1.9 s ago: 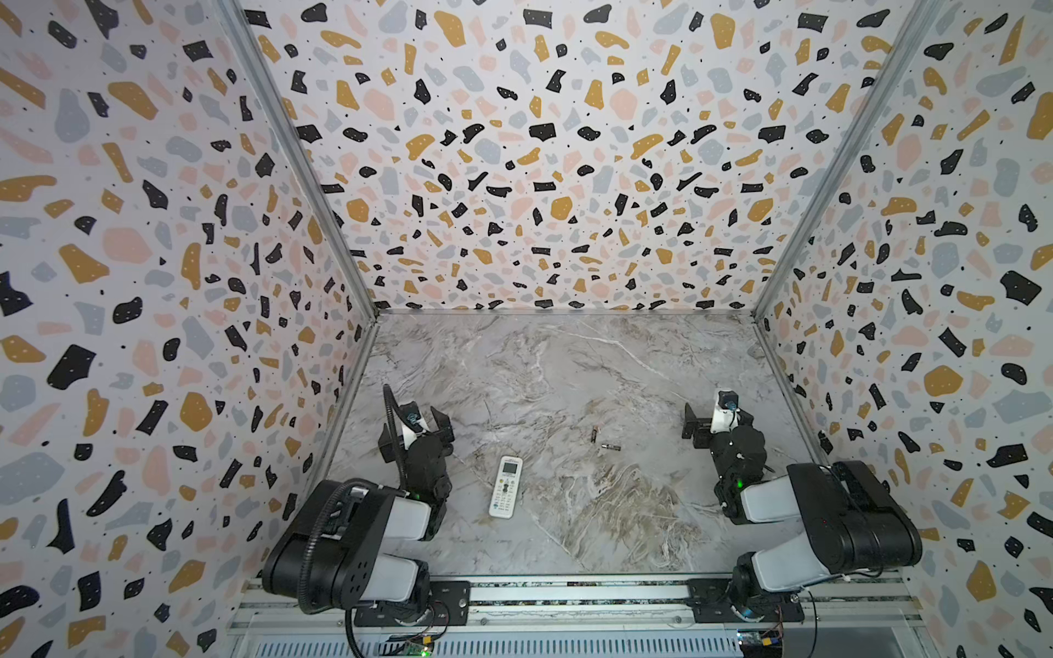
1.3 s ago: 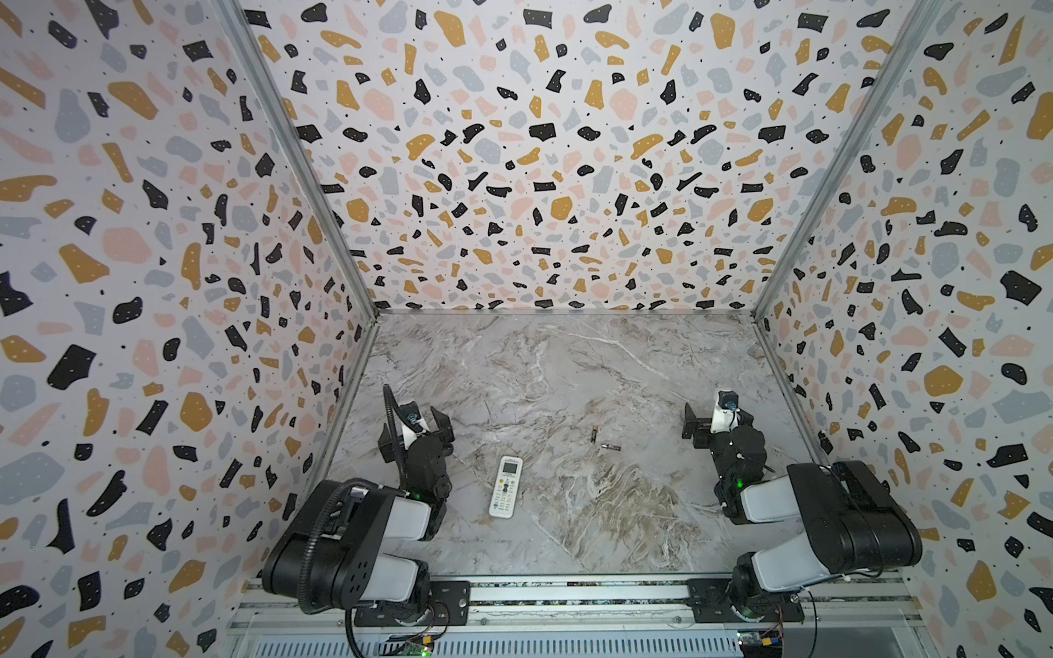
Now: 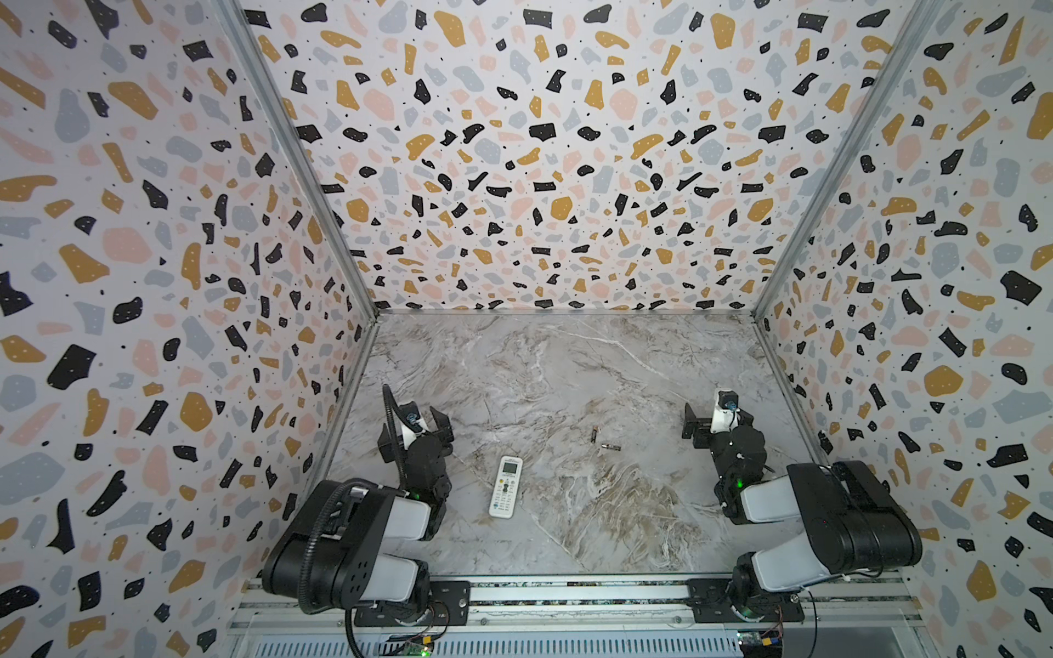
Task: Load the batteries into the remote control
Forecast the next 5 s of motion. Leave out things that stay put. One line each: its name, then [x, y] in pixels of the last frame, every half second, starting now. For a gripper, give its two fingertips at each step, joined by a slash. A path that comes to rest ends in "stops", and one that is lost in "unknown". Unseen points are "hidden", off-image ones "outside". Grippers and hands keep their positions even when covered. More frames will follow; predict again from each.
white remote control: [507, 487] [507, 487] [507, 487] [507, 487] [507, 487] [507, 487] [507, 487] [507, 487] [507, 487] [519, 474] [543, 455]
robot's left gripper: [386, 425]/[430, 410] [386, 425]/[430, 410] [384, 426]/[428, 409] [394, 395]/[441, 380] [465, 421]/[508, 415] [485, 449]/[526, 450] [489, 463]/[526, 467] [490, 470]/[523, 474] [495, 472]/[520, 474] [513, 450]/[535, 450] [550, 414]/[567, 416]
robot's right gripper: [688, 405]/[730, 405] [688, 405]/[730, 405] [686, 404]/[728, 403] [686, 381]/[729, 384] [600, 440]/[637, 426] [568, 488]/[602, 467] [565, 497]/[600, 475] [567, 494]/[601, 473] [569, 492]/[604, 471] [572, 485]/[604, 465] [583, 478]/[604, 455]

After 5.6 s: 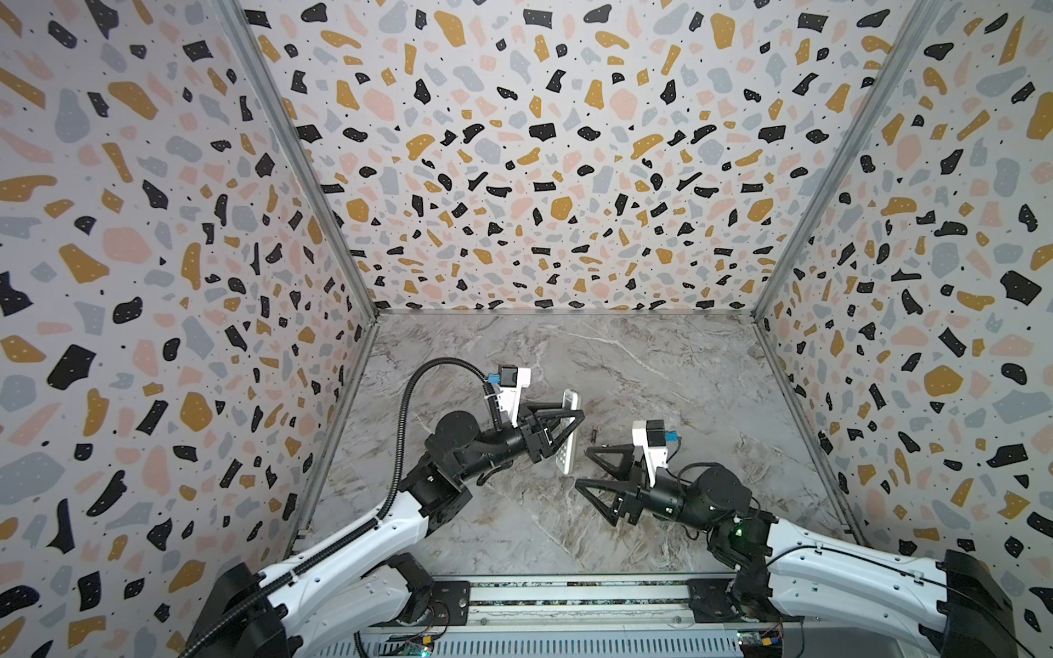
robot's right gripper: [577, 480]/[587, 451] [575, 472]/[581, 445] [569, 470]/[571, 446] [565, 471]/[565, 452] [565, 470]/[565, 453] [564, 467]/[569, 451] [564, 461]/[578, 447] stops

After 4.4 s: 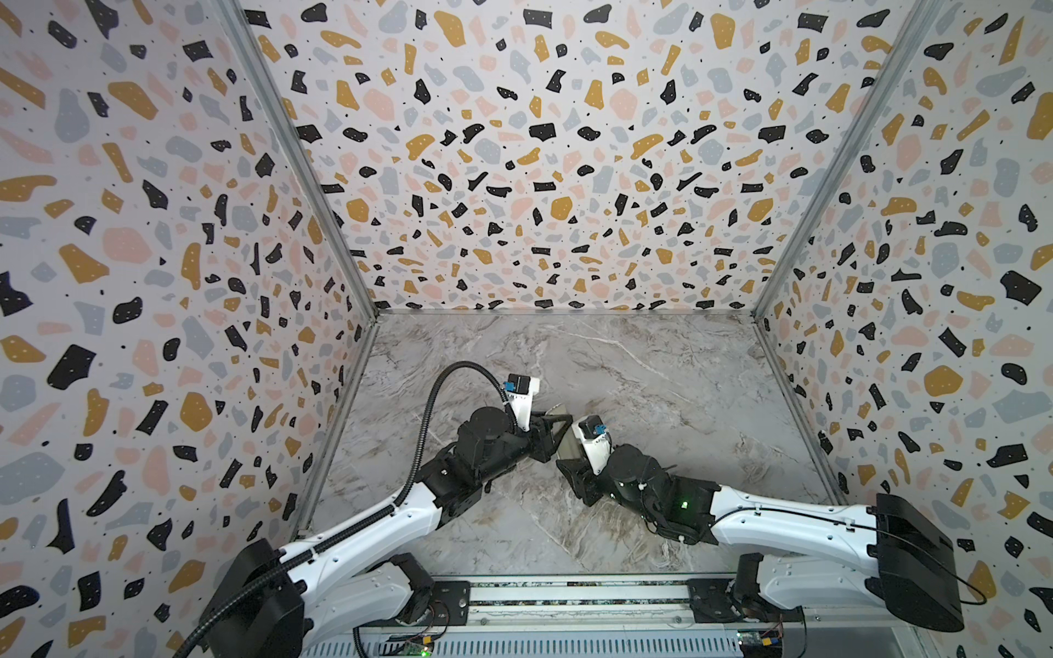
white remote control: [566, 443] [566, 443] [559, 444] [551, 451] [556, 460] [560, 469] [566, 477] stops
battery cover: [569, 452] [569, 452] [563, 457] [553, 462] [557, 472] [561, 482] [566, 490] stops
robot's left gripper: [558, 414]/[570, 417] [562, 414]/[570, 416] [555, 420]/[563, 422] [552, 423]/[561, 425] [557, 436]/[565, 438] [566, 442]/[573, 445] [573, 450]/[579, 453] stops
robot's right gripper: [557, 463]/[576, 449] [558, 461]/[577, 447] [548, 470]/[578, 443] [562, 485]/[589, 449] [569, 494]/[591, 457] [567, 516]/[581, 481] [578, 519]/[587, 489] [578, 514]/[586, 487] [573, 514]/[582, 483] [572, 510]/[582, 478] [573, 505]/[583, 474]

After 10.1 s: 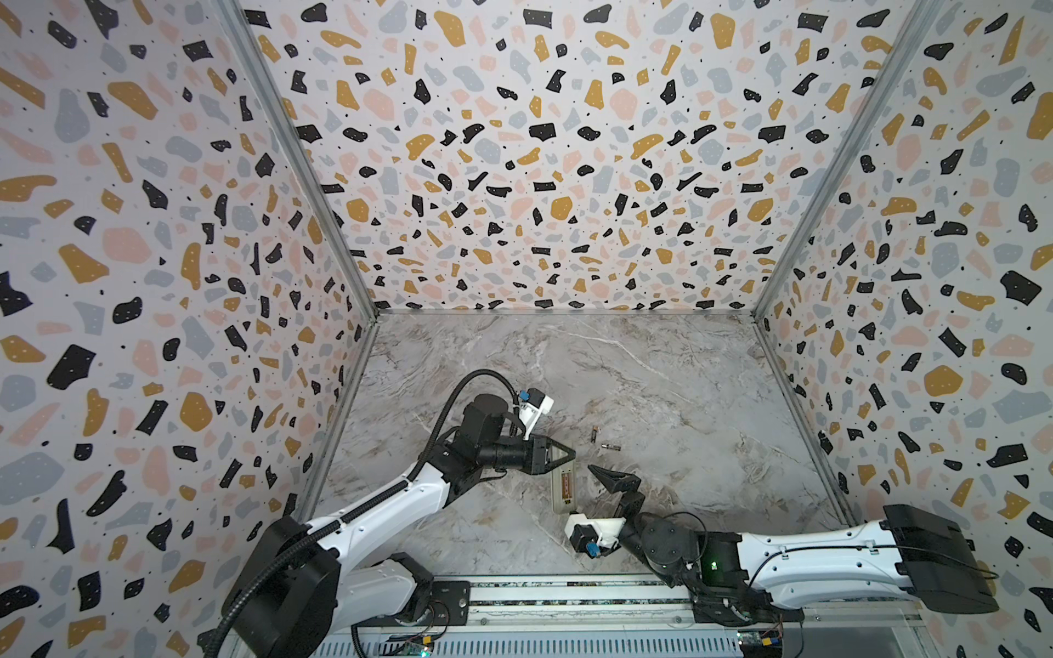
battery cover: [576, 517] [584, 510] [618, 521] [652, 532] [680, 541] stops
robot's left gripper: [569, 454]/[574, 455] [553, 447]/[559, 447] [542, 442]/[549, 442] [537, 441]/[544, 441] [543, 446]/[549, 446] [548, 450]/[554, 450] [549, 449]/[555, 449] [549, 450]/[555, 450] stops
robot's right gripper: [573, 510]/[590, 467] [576, 498]/[602, 455] [584, 481]/[621, 446] [611, 466]/[646, 449] [619, 452]/[645, 438] [606, 443]/[625, 428] [600, 445]/[615, 432] [600, 447]/[610, 437] [601, 450]/[609, 442] [604, 445]/[607, 442] [603, 462]/[606, 459]

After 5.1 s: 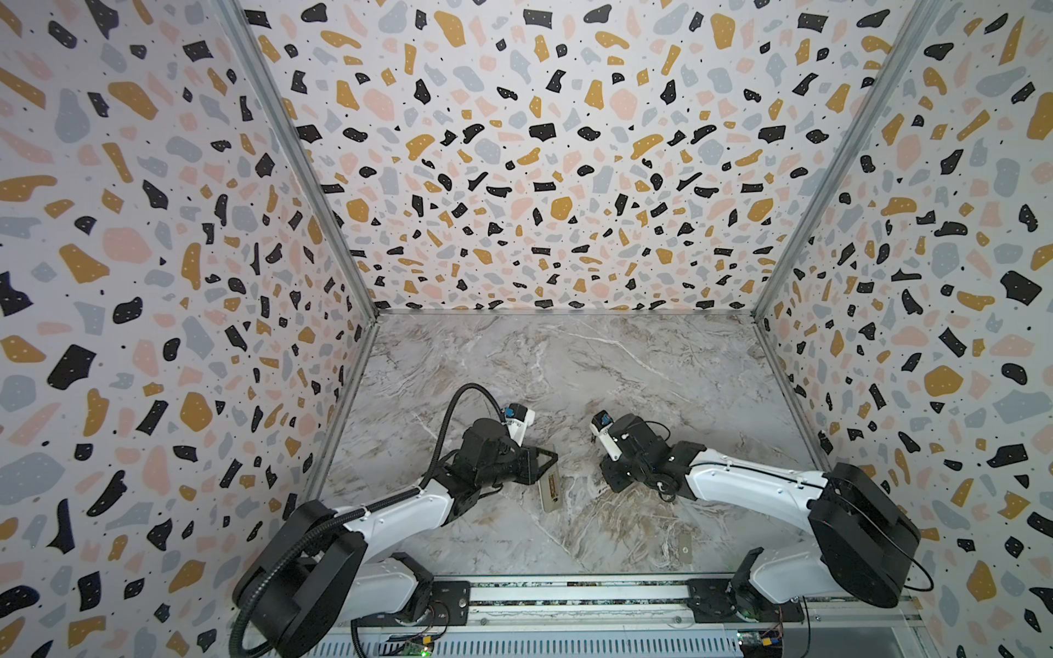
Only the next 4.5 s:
robot's right gripper: [602, 466]/[606, 463] [612, 496]/[616, 494] [618, 505]/[623, 502] [614, 507]/[628, 500] [612, 500]/[635, 488] [617, 509]/[635, 497] [618, 510]/[630, 502] stops

